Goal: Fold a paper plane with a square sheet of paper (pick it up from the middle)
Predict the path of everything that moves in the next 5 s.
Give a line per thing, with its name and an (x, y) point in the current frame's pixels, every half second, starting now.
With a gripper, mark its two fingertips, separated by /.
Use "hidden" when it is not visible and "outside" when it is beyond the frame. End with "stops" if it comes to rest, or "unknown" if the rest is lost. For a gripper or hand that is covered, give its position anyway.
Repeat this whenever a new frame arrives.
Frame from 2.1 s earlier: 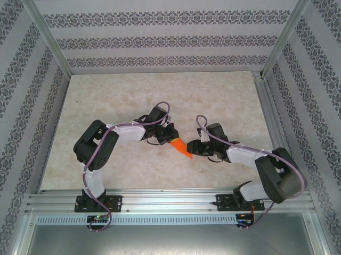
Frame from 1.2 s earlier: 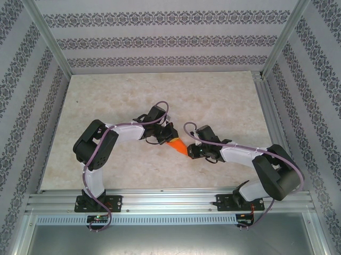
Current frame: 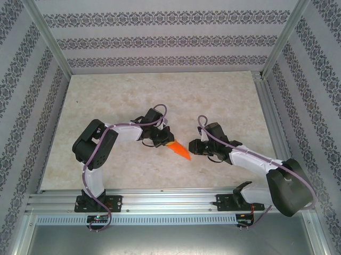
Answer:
orange folded paper plane: (173, 145) (172, 145) (171, 143) (172, 143) (172, 142) (172, 143) (170, 145) (168, 147) stops
robot's left gripper: (174, 142)/(174, 142) (173, 142)/(173, 142) (173, 139)/(173, 139) (173, 141)/(173, 141) (173, 140)/(174, 140) (173, 141)/(174, 140) (172, 142)/(172, 142) (170, 145)/(170, 145) (170, 145)/(170, 145) (167, 143)/(173, 139) (165, 146)/(172, 140)
robot's right gripper: (188, 148)/(190, 148) (185, 153)/(189, 154) (185, 158)/(188, 157) (184, 153)/(188, 152) (182, 154)/(186, 152) (184, 157)/(184, 157) (184, 158)/(184, 157) (180, 159)/(184, 157) (179, 159)/(180, 158) (177, 157)/(177, 157) (176, 154)/(176, 154)

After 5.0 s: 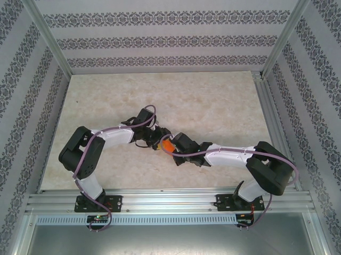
orange folded paper plane: (166, 146) (165, 146) (166, 147) (165, 147) (163, 149) (161, 150) (160, 150) (160, 148) (160, 145) (166, 142) (165, 142)
robot's left gripper: (165, 146)/(172, 140) (167, 145)/(170, 143) (167, 145)/(167, 144) (166, 145)/(167, 145) (164, 148)/(164, 148) (164, 148)/(164, 148) (161, 151)/(162, 150) (160, 150)/(160, 150) (161, 146)/(161, 146) (167, 143)/(167, 143) (166, 143)/(166, 143)
robot's right gripper: (176, 154)/(176, 154) (176, 154)/(176, 154) (177, 154)/(180, 153) (175, 156)/(176, 156) (173, 153)/(174, 153) (171, 154)/(173, 154) (167, 154)/(168, 155) (163, 158)/(164, 158) (169, 154)/(173, 154) (177, 153)/(181, 153) (173, 151)/(177, 152)

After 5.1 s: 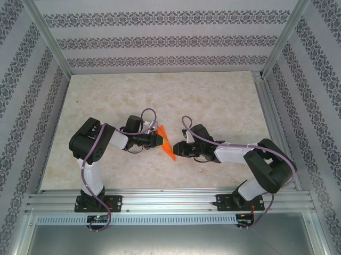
orange folded paper plane: (165, 142) (163, 141) (163, 141) (163, 141) (163, 141) (162, 140) (161, 139) (160, 138) (158, 138) stops
robot's left gripper: (166, 143)/(166, 143) (164, 143)/(164, 142) (164, 143)/(164, 143) (164, 143)/(164, 143) (164, 143)/(164, 142) (163, 143)/(164, 142) (163, 141)/(163, 140) (162, 139)/(163, 139) (159, 139)/(159, 139) stops
robot's right gripper: (172, 151)/(175, 152) (169, 151)/(169, 151) (167, 152)/(168, 152) (168, 151)/(170, 152) (169, 156)/(173, 155) (171, 156)/(171, 156) (172, 152)/(172, 152) (171, 150)/(175, 149) (170, 144)/(172, 144) (164, 150)/(169, 150) (167, 151)/(168, 150)

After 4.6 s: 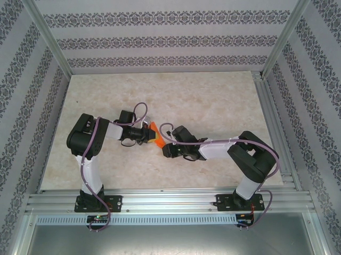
orange folded paper plane: (157, 138) (156, 137) (155, 138) (154, 138) (154, 139) (153, 140) (152, 140) (159, 138) (167, 137) stops
robot's left gripper: (158, 138)/(158, 138) (158, 138)/(158, 138) (156, 137)/(159, 134) (157, 137)/(158, 137) (157, 137)/(157, 137) (156, 138)/(156, 137) (155, 140)/(155, 140) (159, 138)/(159, 138) (170, 135)/(170, 135) (168, 137)/(168, 137) (167, 136)/(167, 136)
robot's right gripper: (164, 151)/(169, 150) (167, 151)/(168, 150) (165, 150)/(166, 150) (166, 150)/(166, 149) (170, 147)/(172, 146) (162, 142)/(162, 142) (157, 146)/(157, 146) (168, 139)/(169, 139) (175, 145)/(176, 146) (174, 144)/(175, 145) (171, 146)/(172, 147)

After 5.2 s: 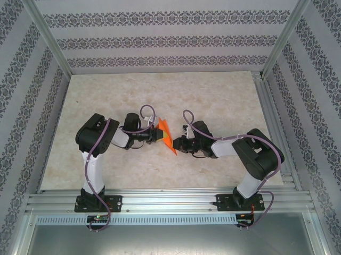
robot's left gripper: (167, 136)/(167, 136) (167, 137)/(167, 137) (167, 137)/(167, 137) (167, 137)/(167, 136) (167, 136)/(167, 136) (165, 133)/(168, 128) (153, 133)/(158, 128) (160, 135)/(165, 132) (163, 140)/(165, 138) (164, 138)/(165, 137) (159, 136)/(164, 133)

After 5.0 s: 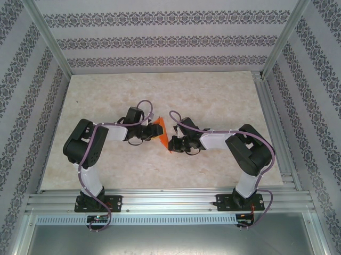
robot's left gripper: (159, 136)/(164, 133) (166, 133)/(166, 132) (160, 130)/(164, 128) (165, 132)/(166, 132) (166, 138)/(167, 136) stops

